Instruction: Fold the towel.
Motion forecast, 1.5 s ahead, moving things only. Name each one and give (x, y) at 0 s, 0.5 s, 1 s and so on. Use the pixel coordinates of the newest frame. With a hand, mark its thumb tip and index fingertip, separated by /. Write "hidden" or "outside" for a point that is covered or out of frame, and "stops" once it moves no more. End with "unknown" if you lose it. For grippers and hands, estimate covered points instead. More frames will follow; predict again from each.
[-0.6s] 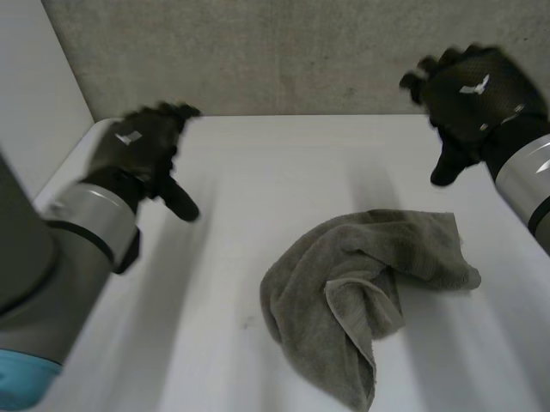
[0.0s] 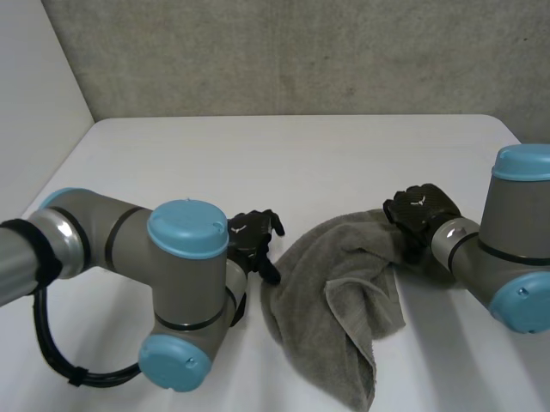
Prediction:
gray towel: (352, 288) (352, 289) (319, 269) (264, 235)
left robot hand: (275, 280)/(282, 233) (290, 296)/(301, 243) (276, 292)/(287, 241) (247, 268)/(257, 235)
right robot hand: (410, 257)/(391, 220) (405, 250)/(388, 217) (395, 251)/(378, 222) (380, 252)/(361, 229)

